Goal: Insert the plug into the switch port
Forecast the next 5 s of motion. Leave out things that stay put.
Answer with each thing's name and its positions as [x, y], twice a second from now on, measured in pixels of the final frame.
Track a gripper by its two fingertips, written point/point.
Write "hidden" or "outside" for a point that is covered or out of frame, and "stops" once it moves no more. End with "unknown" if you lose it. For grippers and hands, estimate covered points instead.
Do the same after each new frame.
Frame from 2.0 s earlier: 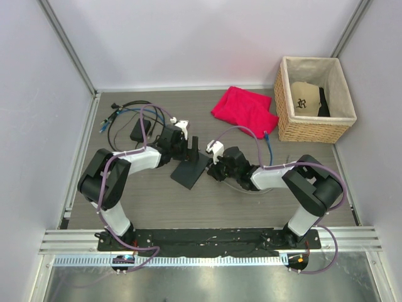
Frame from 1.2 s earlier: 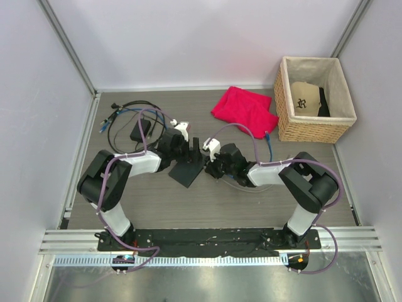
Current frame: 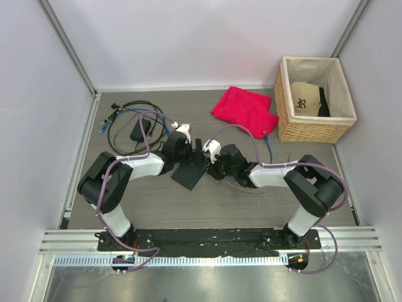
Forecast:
blue ethernet cable: [136, 118] [136, 118] [136, 118] [136, 118] hidden [232, 105] [234, 121] [237, 150] [238, 170] [240, 173] [243, 177]
short black ethernet cable: [139, 111] [139, 111] [139, 111] [139, 111] [139, 110] [146, 112] [151, 113] stops
robot's left gripper: [188, 158]/[205, 159] [170, 149]/[190, 147] [166, 134]/[178, 131] [166, 135]/[172, 134] [177, 129]/[177, 128] [205, 89]/[206, 89] [204, 169]/[204, 169] [207, 185]/[207, 185] [207, 188]/[207, 189] [203, 187]/[204, 190] [180, 162]/[200, 170]
robot's right gripper: [208, 170]/[211, 168] [210, 167]/[224, 155] [222, 160]/[241, 150] [222, 160]/[241, 151] [222, 160]/[241, 151] [230, 156]/[250, 148] [228, 170]/[244, 158] [218, 180]/[229, 164] [216, 188]/[223, 173] [218, 187]/[219, 186] [220, 182]/[221, 181]

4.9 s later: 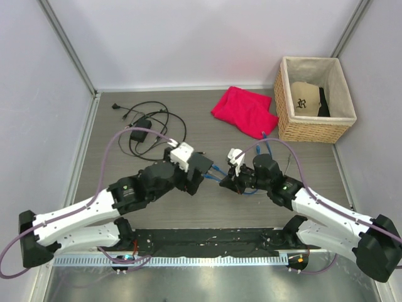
blue ethernet cable: [243, 177] [243, 177] [241, 177] [240, 178] [238, 179] [236, 179] [234, 179] [236, 180] [247, 183] stops
robot's left gripper: [185, 163]/[203, 176] [180, 169]/[196, 162] [184, 168]/[196, 159] [196, 164]/[201, 160] [199, 163]/[199, 163] [199, 168]/[199, 167] [200, 169]/[200, 169] [190, 171]/[202, 163] [170, 156]/[190, 150] [174, 158]/[192, 158] [179, 160]/[195, 161]
robot's right gripper: [221, 182]/[221, 182] [215, 178]/[215, 178] [212, 177]/[212, 177] [211, 178]/[211, 178] [207, 182]/[211, 179] [204, 182]/[212, 171] [202, 176]/[208, 168] [206, 172]/[207, 171] [219, 178]/[220, 176] [211, 186]/[212, 185] [211, 182]/[212, 180]

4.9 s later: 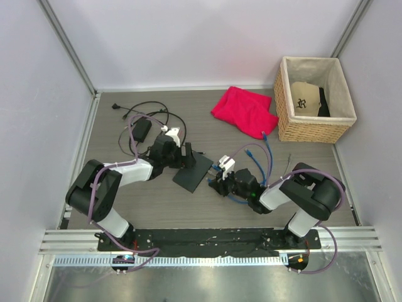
black power adapter with cord: [141, 130] [141, 130] [141, 130] [141, 130] [141, 130] [141, 130] [141, 130] [141, 130] [141, 130] [144, 131] [155, 133]
short black ethernet cable: [151, 113] [151, 113] [151, 113] [151, 113] [151, 113] [151, 113] [151, 113] [151, 113] [151, 113] [154, 113] [163, 111]
robot's left gripper: [179, 160]/[195, 161] [180, 160]/[195, 161] [182, 160]/[196, 161] [186, 161]/[198, 160] [187, 163]/[198, 160] [188, 162]/[199, 159] [191, 163]/[203, 161] [187, 166]/[201, 165] [173, 156]/[194, 154] [160, 120]/[175, 118] [165, 120]/[166, 120]
robot's right gripper: [211, 182]/[212, 181] [209, 180]/[210, 179] [207, 179]/[209, 178] [206, 179]/[207, 178] [208, 179]/[209, 178] [206, 178]/[207, 177] [210, 177]/[211, 176] [208, 179]/[210, 177] [209, 183]/[220, 174] [216, 175]/[232, 165] [217, 175]/[233, 165]

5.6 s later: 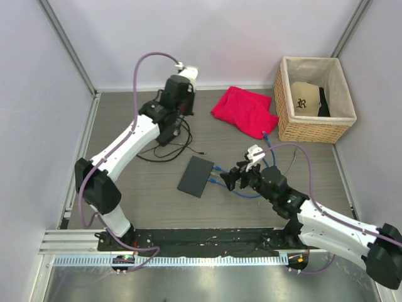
black power adapter with cord: [167, 135] [179, 136] [181, 138] [183, 141] stops
short black ethernet cable: [174, 109] [197, 125] [206, 132] [208, 153] [214, 161] [226, 168] [226, 161] [220, 167] [221, 170] [222, 171] [223, 172]
robot's left gripper: [189, 104]/[190, 104] [208, 161]/[209, 161] [206, 139]/[207, 140] [212, 159]/[212, 160] [227, 170]/[228, 171] [219, 179]/[219, 180] [215, 186]/[215, 187] [213, 187]/[213, 188] [210, 183]/[210, 185] [211, 185]/[211, 186] [210, 178]/[212, 190]
robot's right gripper: [221, 173]/[237, 163] [232, 173]/[249, 164] [231, 174]/[249, 165] [233, 174]/[250, 164] [232, 177]/[248, 166] [228, 184]/[241, 170] [223, 186]/[234, 170] [221, 191]/[230, 175] [225, 181]/[236, 165] [217, 189]/[225, 172] [219, 184]/[219, 184]

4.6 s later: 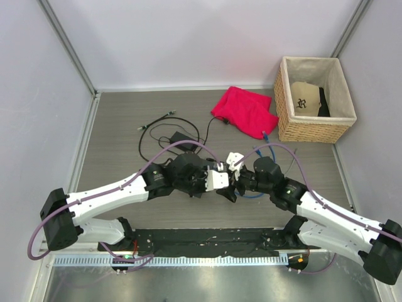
short black ethernet cable: [222, 171] [224, 173] [225, 174] [225, 174] [225, 175] [225, 179] [225, 182] [225, 182] [226, 182] [240, 180] [243, 180]
robot's left gripper: [211, 186]/[211, 187] [207, 172]/[212, 190] [166, 152]/[185, 148] [181, 165]/[190, 155] [194, 156]/[194, 156] [195, 158]/[195, 158] [200, 157]/[200, 156] [201, 157]/[201, 156] [199, 158]/[201, 155] [176, 157]/[191, 151] [177, 171]/[194, 167]
robot's right gripper: [217, 191]/[224, 174] [220, 183]/[220, 183] [223, 184]/[223, 184] [222, 182]/[222, 181] [221, 183]/[222, 182] [210, 178]/[219, 168] [201, 167]/[207, 163] [197, 166]/[202, 162] [200, 166]/[201, 165] [212, 176]/[213, 176] [214, 190]/[214, 189]

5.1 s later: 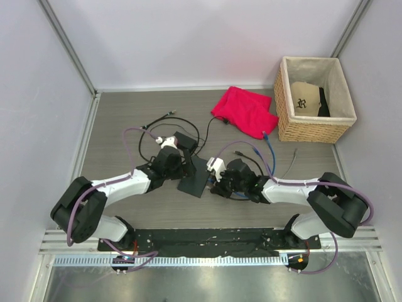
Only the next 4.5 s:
robot's left gripper: [178, 172]/[195, 169] [181, 174]/[194, 172] [183, 176]/[196, 174] [185, 176]/[197, 174] [186, 175]/[197, 174] [187, 175]/[198, 174] [177, 164]/[196, 161] [152, 137]/[171, 128] [130, 130]/[142, 120] [139, 131]/[145, 124]
robot's right gripper: [212, 189]/[213, 189] [211, 189]/[212, 188] [211, 188]/[212, 187] [211, 188]/[211, 187] [210, 188]/[211, 187] [209, 187]/[210, 187] [206, 187]/[211, 180] [219, 166]/[238, 155] [225, 170]/[244, 160] [224, 171]/[242, 161]

